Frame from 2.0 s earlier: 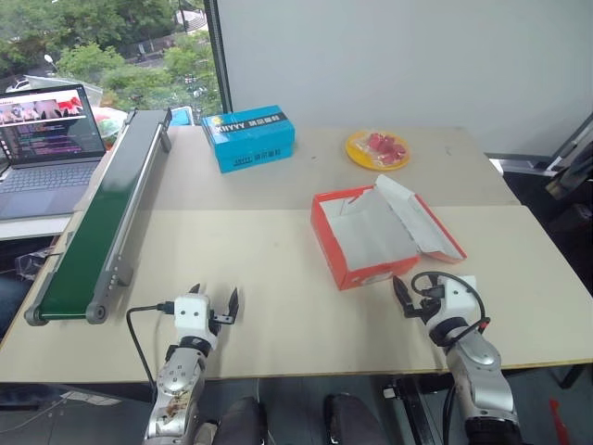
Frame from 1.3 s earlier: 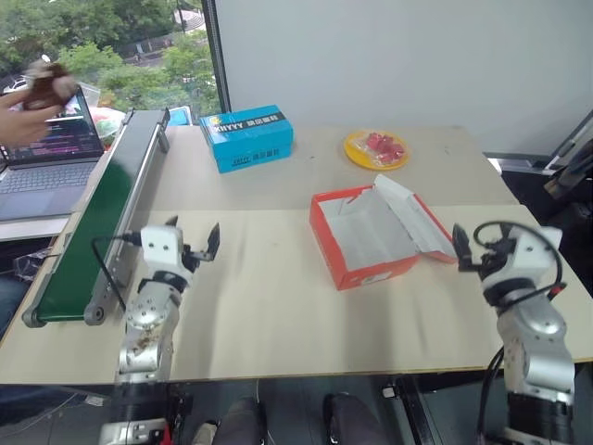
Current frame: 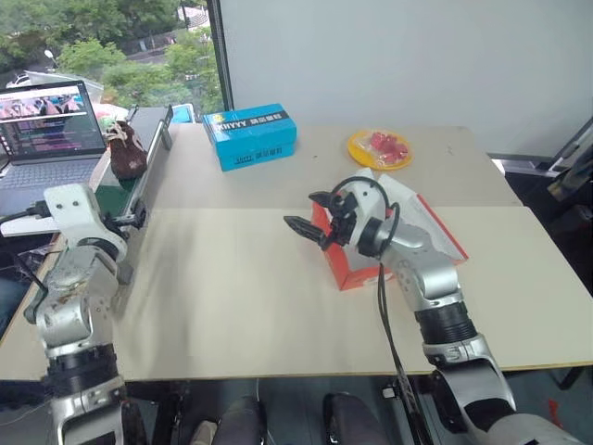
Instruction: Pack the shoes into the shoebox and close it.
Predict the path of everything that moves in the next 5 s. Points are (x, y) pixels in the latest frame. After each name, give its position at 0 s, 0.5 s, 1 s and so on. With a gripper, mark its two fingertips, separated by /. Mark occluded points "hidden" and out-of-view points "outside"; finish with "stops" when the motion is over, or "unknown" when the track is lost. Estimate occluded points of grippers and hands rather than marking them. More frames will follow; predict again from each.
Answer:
brown shoe with white laces: (126, 151) (110, 178) (99, 198) (107, 204) (204, 167) (313, 127) (339, 142) (349, 139) (362, 138) (387, 184) (381, 220)
left gripper: (93, 193)/(142, 198) (78, 195)/(127, 201) (76, 195)/(122, 205) (85, 207)/(125, 221) (183, 171)/(213, 182) (295, 133)/(310, 140) (321, 146)/(335, 152) (322, 144)/(339, 149) (278, 139)/(302, 138) (236, 164)/(261, 166) (244, 168)/(269, 172)
right gripper: (284, 218)/(309, 196) (286, 233)/(311, 210) (291, 235)/(316, 212) (295, 232)/(319, 209) (321, 193)/(338, 180) (351, 150)/(359, 147) (346, 138)/(355, 137) (349, 139)/(359, 134) (366, 139)/(373, 132) (387, 179)/(391, 169) (381, 211)/(386, 201)

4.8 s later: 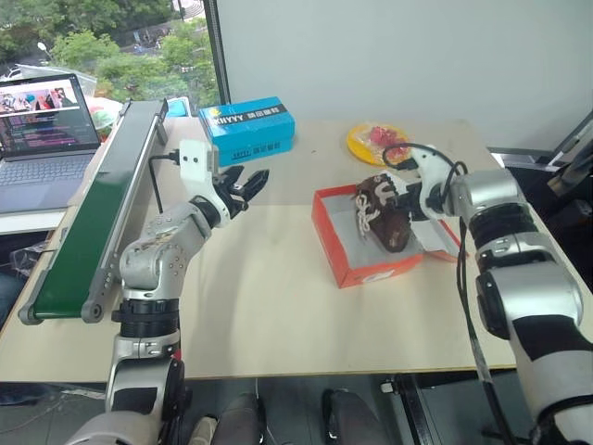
brown shoe with white laces: (383, 212) (378, 231) (381, 232) (382, 233) (383, 234) (383, 234) (382, 234) (385, 235) (386, 235) (380, 233) (381, 233)
brown shoe with white laces: hidden hidden (138, 101) (134, 113) (126, 135) (113, 162) (97, 192) (91, 212) (254, 139) (308, 148) (315, 162)
red shoebox: (367, 235) (369, 235) (371, 237) (373, 238) (374, 238) (374, 238) (373, 238) (376, 239) (378, 240) (371, 237) (372, 237)
left gripper: (244, 166)/(269, 170) (246, 171)/(271, 175) (235, 172)/(261, 177) (177, 186)/(216, 190) (104, 212)/(153, 216) (68, 224)/(118, 228) (63, 222)/(112, 226) (65, 222)/(104, 226) (243, 151)/(267, 159) (291, 159)/(310, 166) (301, 172)/(320, 179)
right gripper: (382, 203)/(386, 194) (381, 222)/(385, 211) (363, 191)/(374, 160) (312, 201)/(331, 172) (269, 234)/(291, 210) (264, 248)/(285, 223) (269, 244)/(291, 219) (275, 241)/(297, 218) (296, 130)/(304, 127) (340, 152)/(347, 178) (350, 133)/(355, 161)

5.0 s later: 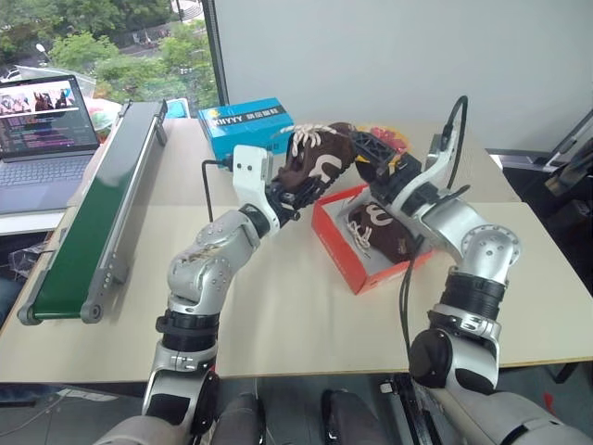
brown shoe with white laces: (315, 162) (327, 158) (372, 131) (375, 181) (362, 240) (356, 248) (358, 245) (364, 246) (360, 245) stops
red shoebox lid: (421, 212) (422, 212) (422, 212) (422, 213) (420, 215) (417, 218) (422, 215) (433, 220) (425, 218) (422, 216) (425, 213)
left gripper: (301, 172)/(320, 179) (311, 172)/(330, 179) (245, 162)/(279, 170) (236, 167)/(272, 176) (246, 182)/(282, 191) (249, 183)/(284, 193) (257, 188)/(292, 200) (301, 223)/(322, 256) (307, 213)/(325, 247) (298, 201)/(317, 236) (283, 192)/(305, 225)
right gripper: (350, 133)/(355, 161) (343, 150)/(350, 156) (382, 119)/(390, 116) (379, 165)/(388, 160) (360, 221)/(370, 213) (343, 232)/(350, 218) (335, 202)/(364, 156) (392, 201)/(419, 188) (430, 269)/(445, 263) (442, 294)/(450, 283) (445, 274)/(453, 258)

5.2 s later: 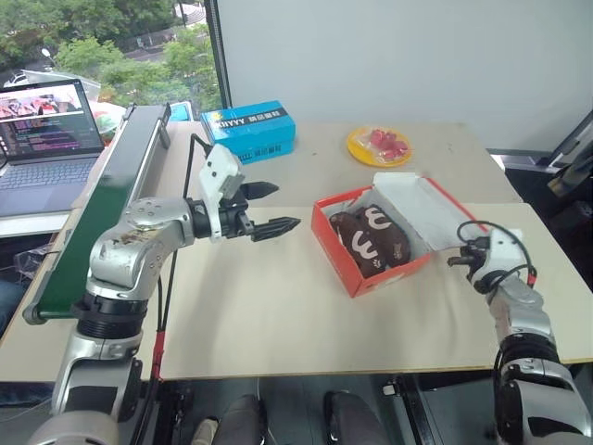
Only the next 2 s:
red shoebox lid: (427, 210) (415, 214) (395, 222) (374, 230) (374, 231)
left gripper: (279, 188)/(301, 221) (277, 182)/(300, 214) (273, 175)/(298, 207) (269, 169)/(296, 200) (263, 183)/(291, 213)
right gripper: (448, 261)/(458, 245) (419, 244)/(432, 230) (379, 229)/(394, 218) (339, 213)/(356, 207) (345, 210)/(361, 195)

